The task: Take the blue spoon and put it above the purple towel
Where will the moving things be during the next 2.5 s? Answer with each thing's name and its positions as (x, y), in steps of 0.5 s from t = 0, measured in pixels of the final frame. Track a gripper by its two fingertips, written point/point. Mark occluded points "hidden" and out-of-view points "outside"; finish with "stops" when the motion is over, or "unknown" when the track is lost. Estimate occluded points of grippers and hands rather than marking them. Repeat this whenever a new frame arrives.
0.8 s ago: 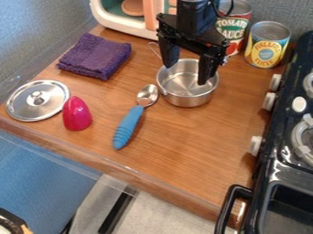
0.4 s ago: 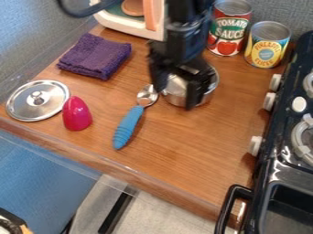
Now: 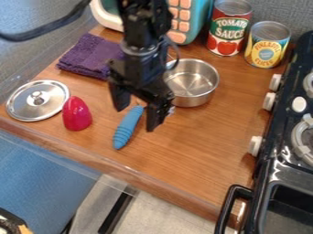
blue-handled spoon: (135, 116) (135, 116) (135, 116) (125, 103) (108, 81) (90, 58)
black robot gripper: (120, 110)/(150, 131) (116, 117)/(146, 134) (117, 123)/(140, 134) (110, 110)/(126, 117) (93, 87)/(109, 92) (75, 63)/(92, 67)

